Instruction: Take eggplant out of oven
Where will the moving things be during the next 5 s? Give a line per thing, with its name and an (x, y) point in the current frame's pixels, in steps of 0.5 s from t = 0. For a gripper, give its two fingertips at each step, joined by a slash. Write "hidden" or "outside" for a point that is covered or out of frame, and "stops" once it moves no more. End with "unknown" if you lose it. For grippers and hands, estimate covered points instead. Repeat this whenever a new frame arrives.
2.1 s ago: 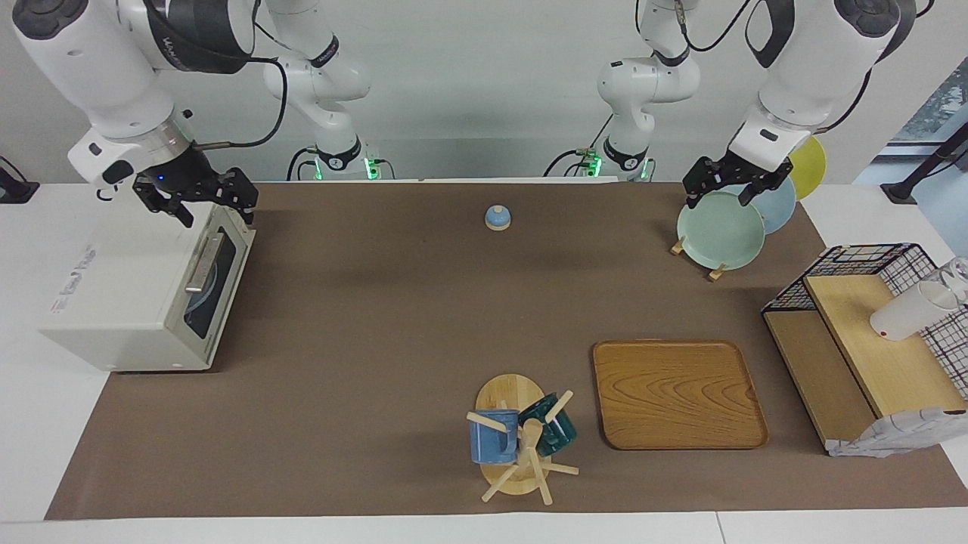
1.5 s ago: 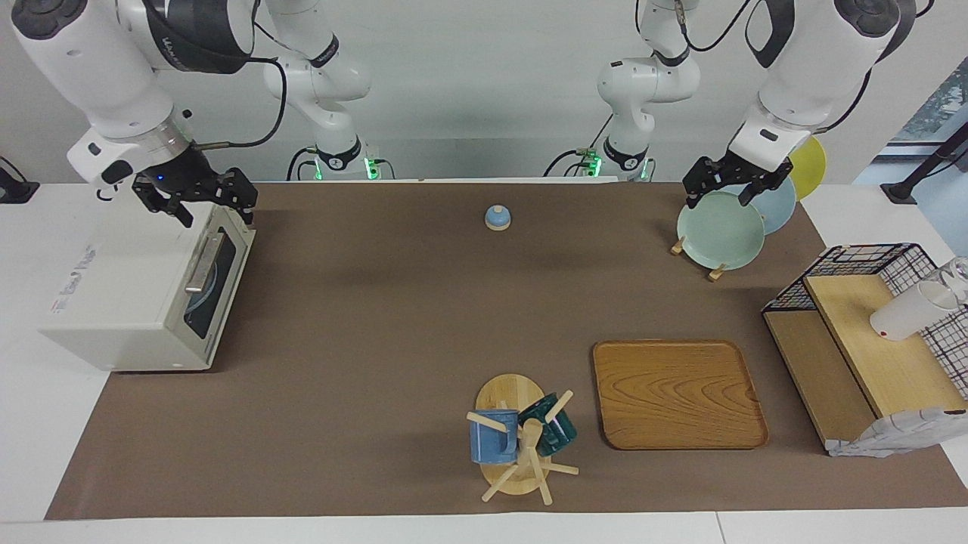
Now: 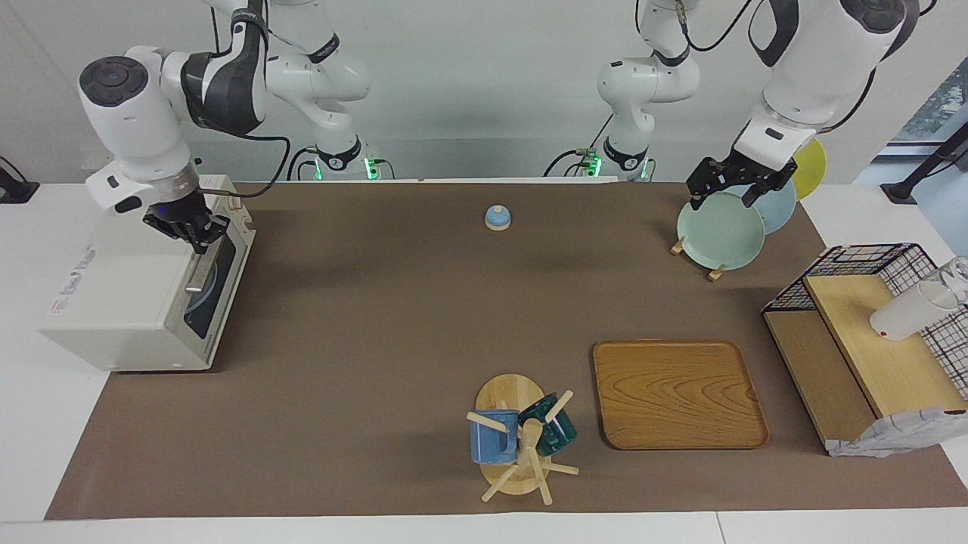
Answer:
oven door with glass window: (213, 283) (213, 283) (213, 283) (213, 283) (215, 283) (225, 283) (240, 287) (260, 298) (264, 304) stops
dark purple eggplant: hidden hidden hidden hidden hidden hidden (180, 287) (191, 287) (200, 287) stops
robot's right gripper: (201, 250)/(201, 250) (206, 252)/(207, 252) (208, 256)/(208, 256) (209, 261)/(210, 261) (218, 264)/(219, 264) (247, 271)/(248, 271) (280, 290)/(280, 290) (299, 309)/(299, 309) (305, 314)/(305, 314) (290, 302)/(302, 302) (261, 294)/(276, 295)

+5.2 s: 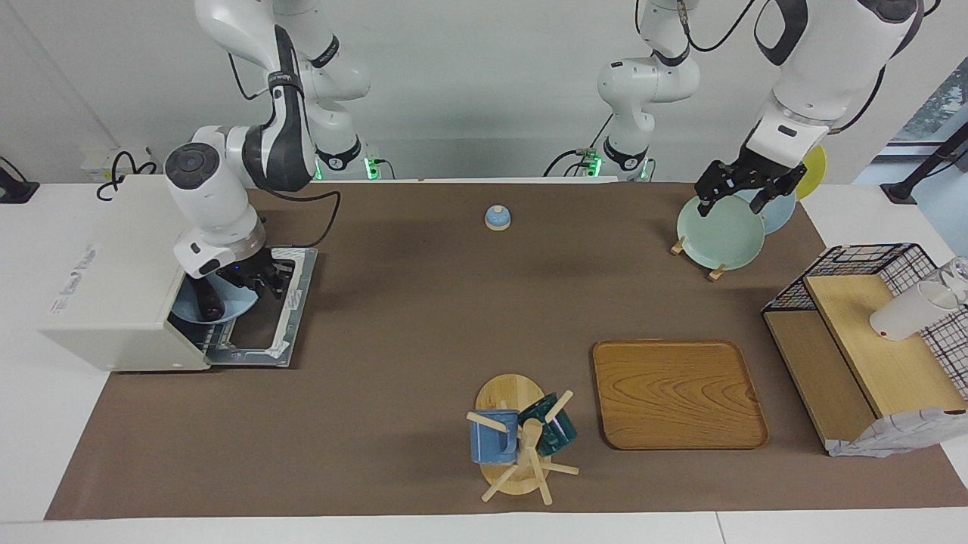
light blue plate: (213, 286) (213, 286) (216, 287) (216, 287) (225, 292) (290, 283) (360, 271) (447, 292) (497, 301) stops
dark purple eggplant: (201, 287) (201, 287) (201, 287) (201, 287) (210, 295) (276, 290) (348, 280) (436, 300) (488, 305) stops
robot's right gripper: (263, 295)/(279, 295) (261, 290)/(281, 290) (250, 288)/(272, 288) (258, 291)/(272, 291) (263, 288)/(265, 288) (329, 274)/(330, 274) (411, 261)/(413, 261) (511, 295)/(512, 295) (541, 299)/(542, 299) (520, 297)/(541, 297) (412, 291)/(413, 291)

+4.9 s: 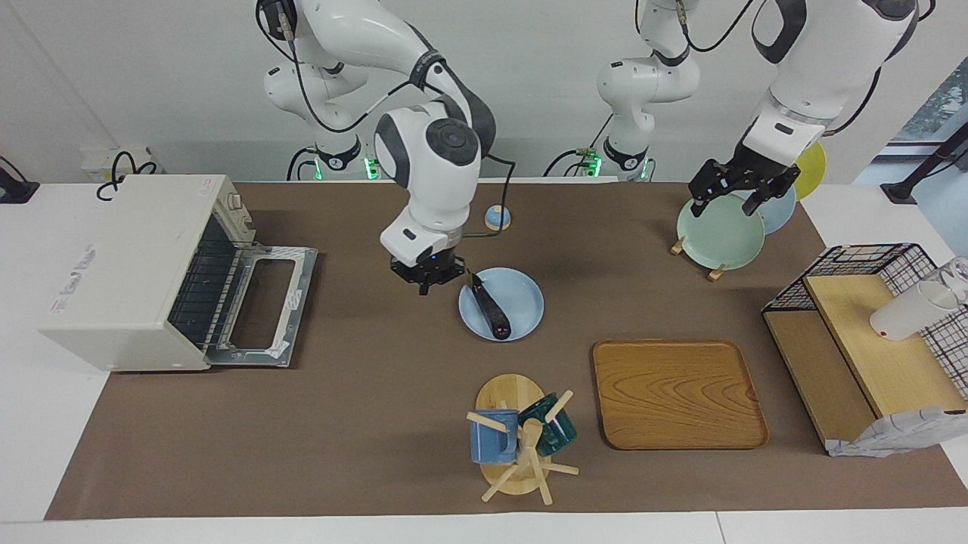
oven door with glass window: (265, 305) (265, 305) (265, 305) (265, 305) (265, 305) (252, 294) (217, 283) stops
dark purple eggplant: (490, 307) (490, 307) (490, 307) (490, 307) (490, 307) (490, 307) (490, 307) (493, 308) (527, 319) (607, 347) (684, 381)
robot's left gripper: (699, 213)/(747, 211) (671, 219)/(719, 220) (575, 289)/(618, 286) (504, 316)/(543, 309) (484, 318)/(522, 309) (480, 316)/(517, 309) (482, 316)/(511, 311) (486, 315)/(499, 313) (514, 327)/(528, 323) (632, 357)/(646, 354) (682, 387)/(697, 385)
robot's right gripper: (421, 292)/(424, 292) (352, 304)/(352, 304) (329, 307)/(329, 307) (316, 311)/(316, 311) (306, 312)/(306, 312) (287, 295)/(288, 295) (218, 266)/(218, 266) (209, 240)/(210, 240) (235, 227)/(238, 227) (217, 221)/(256, 218) (209, 218)/(264, 213)

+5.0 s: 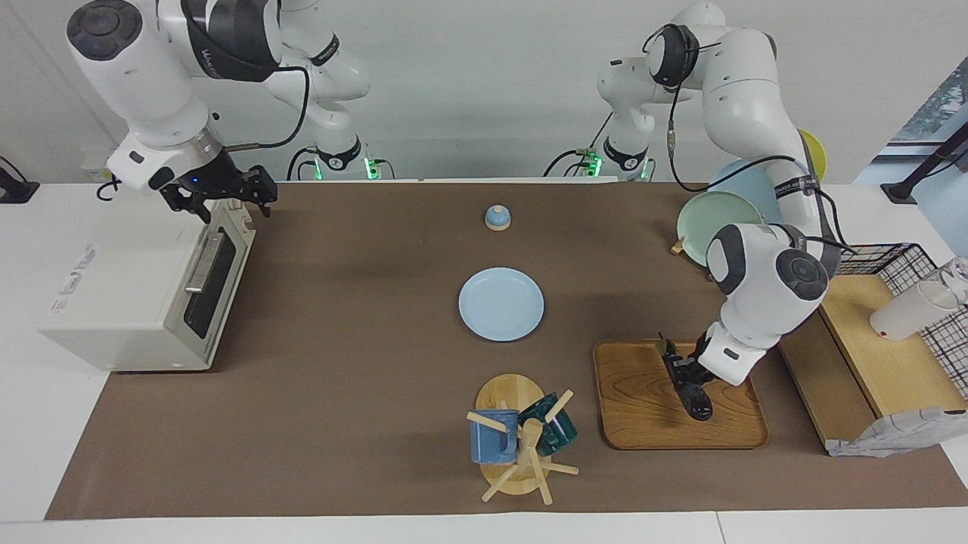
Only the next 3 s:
robot's left gripper: (682, 387)/(697, 386) (675, 392)/(691, 391) (668, 384)/(711, 382) (695, 327)/(742, 323) (710, 235)/(758, 229) (698, 216)/(743, 209) (693, 206)/(740, 199)
robot's right gripper: (208, 218)/(264, 213) (200, 210)/(256, 210) (191, 215)/(247, 214) stops

